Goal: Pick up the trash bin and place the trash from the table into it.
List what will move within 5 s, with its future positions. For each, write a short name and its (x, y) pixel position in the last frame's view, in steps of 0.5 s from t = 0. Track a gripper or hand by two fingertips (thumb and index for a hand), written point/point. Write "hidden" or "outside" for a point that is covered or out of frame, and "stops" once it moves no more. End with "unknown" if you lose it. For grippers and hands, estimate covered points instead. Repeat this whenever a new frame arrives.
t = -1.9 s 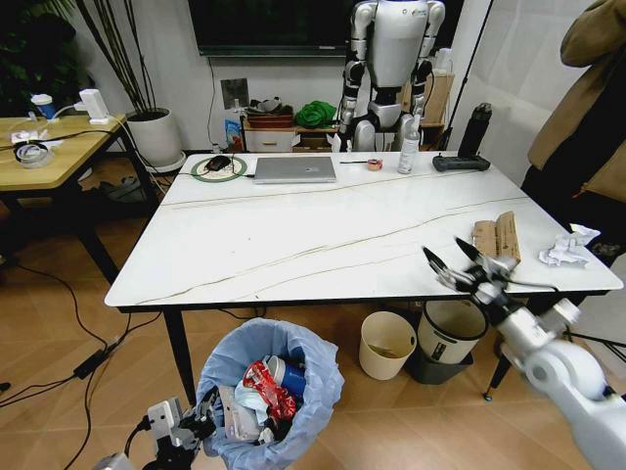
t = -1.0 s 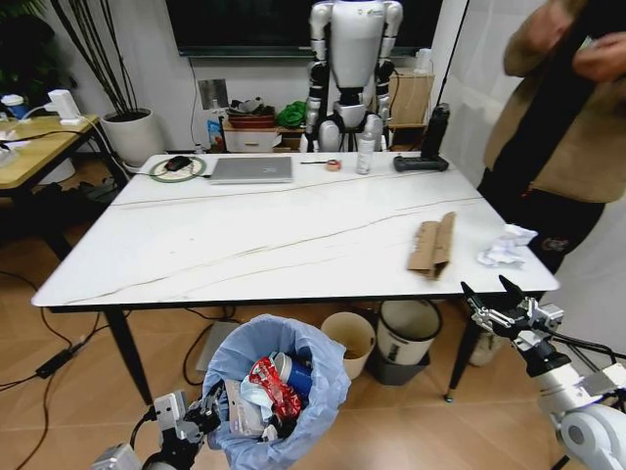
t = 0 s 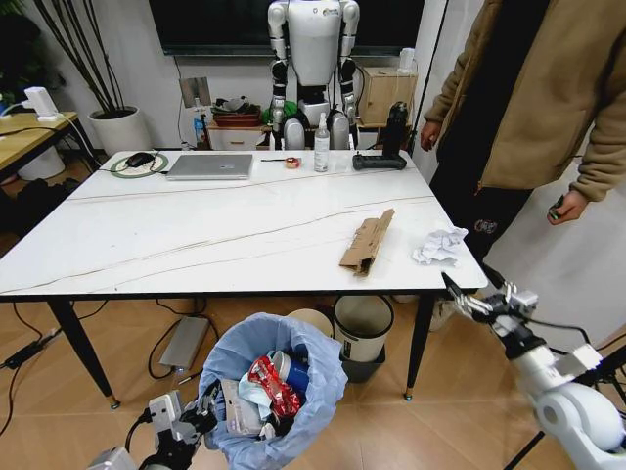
trash bin with blue liner: (273, 391) (264, 394) (255, 394) (252, 392) (254, 391) (257, 391) (260, 390) (254, 389) (245, 395) (232, 399) (219, 403)
folded brown cardboard piece: (366, 243) (366, 243) (366, 243) (368, 244) (367, 240) (356, 226) (345, 213) (277, 239) (215, 297) (193, 326) (181, 347)
hand on the left: (434, 142)/(428, 150) outside outside outside outside outside outside (461, 45)/(453, 56) (455, 70)/(447, 79) outside outside
hand on the right: (555, 210)/(549, 218) (540, 209)/(539, 220) (530, 202)/(532, 213) (531, 192)/(533, 202) (532, 189)/(534, 199) (526, 188)/(528, 198) (520, 186)/(522, 197) (517, 184)/(518, 196) (512, 185)/(513, 197) stops
robot's left gripper: (217, 381)/(217, 381) (206, 382)/(206, 382) (196, 389)/(196, 388) (194, 387)/(195, 387) (197, 384)/(197, 384) (199, 381)/(199, 381) (203, 381)/(203, 381) (198, 381)/(198, 381) (188, 394)/(188, 394) (174, 403)/(174, 403) (160, 409)/(160, 409)
robot's right gripper: (477, 260)/(445, 269) (430, 218)/(399, 219) (401, 241)/(370, 237) (396, 255)/(365, 251) (384, 258)/(367, 257) (371, 257)/(370, 257) (371, 229)/(370, 229) (321, 253)/(320, 253) (257, 318)/(256, 319) (255, 336)/(255, 337) (228, 360)/(227, 361)

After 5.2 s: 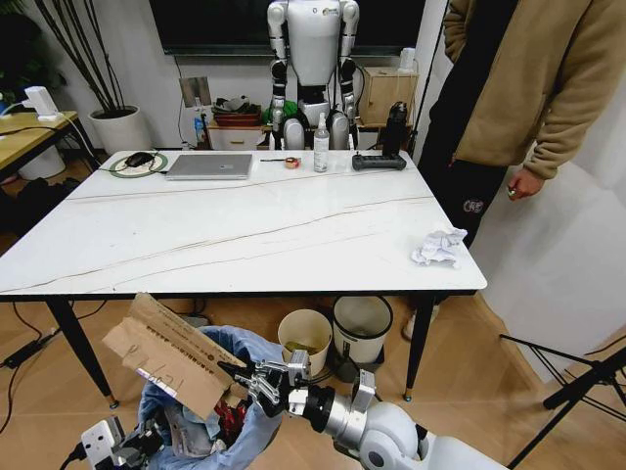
trash bin with blue liner: (213, 404) (209, 399) (207, 397) (220, 393) (227, 391) stops
folded brown cardboard piece: (176, 355) (185, 359) (196, 373) (208, 368) (215, 366) stops
crumpled white paper: (438, 248) (438, 248) (438, 248) (438, 248) (438, 248) (438, 248) (438, 248) (422, 244) (395, 237) (342, 254) (247, 308)
robot's left gripper: (159, 407)/(159, 407) (152, 402)/(152, 402) (152, 401)/(153, 401) (168, 392)/(168, 391) (170, 389)/(170, 389) (169, 389)/(169, 389) (167, 391)/(167, 391) (166, 389)/(167, 389) stops
robot's right gripper: (227, 365)/(226, 366) (234, 359)/(230, 366) (244, 341)/(226, 369) (367, 236)/(334, 242) (439, 222)/(403, 218) (457, 237)/(420, 232) (450, 243)/(414, 237) (442, 243)/(424, 240) (424, 239)/(424, 239) (325, 229)/(325, 229) (235, 307)/(235, 307)

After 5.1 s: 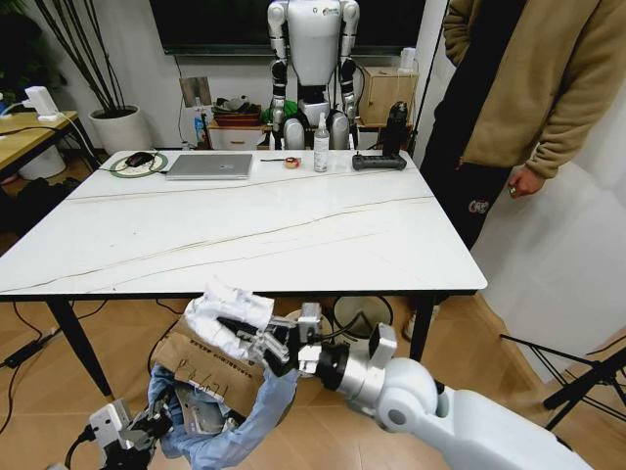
trash bin with blue liner: (224, 390) (224, 388) (224, 387) (228, 387) (233, 385) (244, 385) (247, 395) (243, 400) (238, 396) stops
folded brown cardboard piece: (212, 362) (211, 361) (211, 361) (213, 361) (219, 358) (231, 358) (235, 370) (230, 375) (225, 371) stops
crumpled white paper: (228, 318) (227, 347) (226, 376) (232, 387) (239, 383) (251, 386) (256, 401) (252, 403) (247, 394) stops
hand on the right: (510, 185)/(513, 197) (510, 186)/(513, 198) (511, 187)/(513, 198) (513, 187)/(515, 199) (511, 168)/(508, 179) (502, 129)/(493, 138) (506, 158)/(501, 168) (514, 187)/(514, 199) (519, 183)/(518, 196) (518, 178)/(519, 188) (523, 173)/(524, 183)
robot's left gripper: (169, 387)/(169, 387) (169, 386)/(169, 386) (169, 385)/(170, 385) (172, 385)/(172, 385) (172, 377)/(172, 377) (192, 370)/(192, 370) (195, 387)/(195, 387) (189, 390)/(189, 390) stops
robot's right gripper: (225, 321)/(225, 321) (220, 331)/(220, 331) (230, 324)/(218, 343) (263, 284)/(235, 314) (386, 232)/(357, 243) (519, 275)/(473, 285) (522, 289)/(474, 299) stops

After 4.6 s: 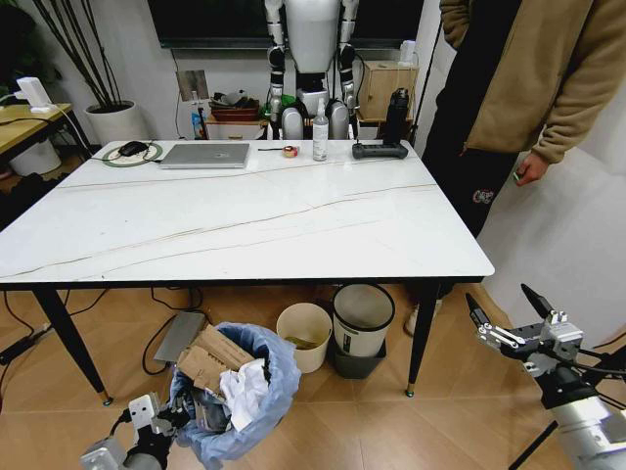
hand on the right: (516, 175)/(517, 185) (524, 172)/(525, 183) (528, 166)/(529, 177) (533, 159)/(533, 170) (534, 151)/(534, 161) (535, 143)/(536, 153) (537, 136)/(540, 146) (540, 128)/(543, 139) (547, 121)/(551, 132) (551, 113)/(554, 125) (555, 106)/(559, 118)
robot's left gripper: (186, 386)/(186, 386) (187, 387)/(187, 387) (188, 389)/(188, 389) (189, 389)/(189, 389) (190, 390)/(190, 390) stops

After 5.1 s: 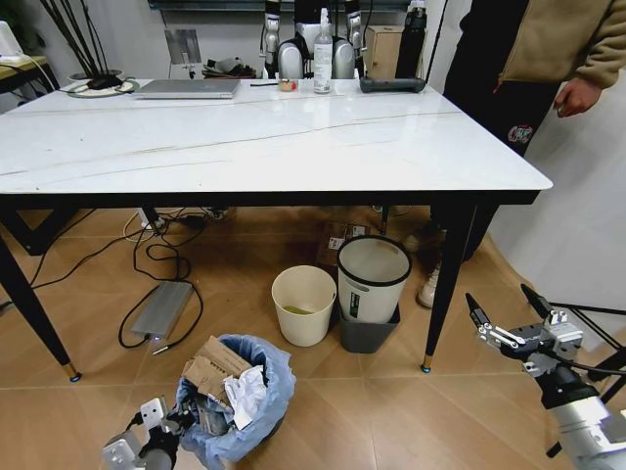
trash bin with blue liner: (236, 401) (233, 401) (229, 399) (223, 400) (216, 402) (211, 405) (210, 409) stops
folded brown cardboard piece: (223, 376) (220, 375) (216, 374) (209, 376) (202, 377) (197, 378) (198, 382) (202, 384) stops
crumpled white paper: (246, 396) (243, 393) (239, 390) (232, 389) (226, 389) (222, 392) (222, 397) stops
hand on the right: (556, 105)/(560, 117) (558, 100)/(563, 111) (562, 96)/(567, 106) (562, 94)/(567, 104) (562, 94)/(566, 104) (561, 96)/(565, 106) (559, 97)/(564, 107) (556, 97)/(561, 107) (564, 97)/(569, 107) (587, 105)/(592, 115) outside
robot's left gripper: (190, 394)/(190, 394) (188, 395)/(188, 394) (185, 394)/(185, 394) (180, 395)/(180, 395) (174, 401)/(174, 401) (167, 403)/(167, 403) (165, 406)/(165, 406) (158, 409)/(173, 400) (144, 424)/(179, 404) (133, 349)/(181, 346) (132, 335)/(181, 334)

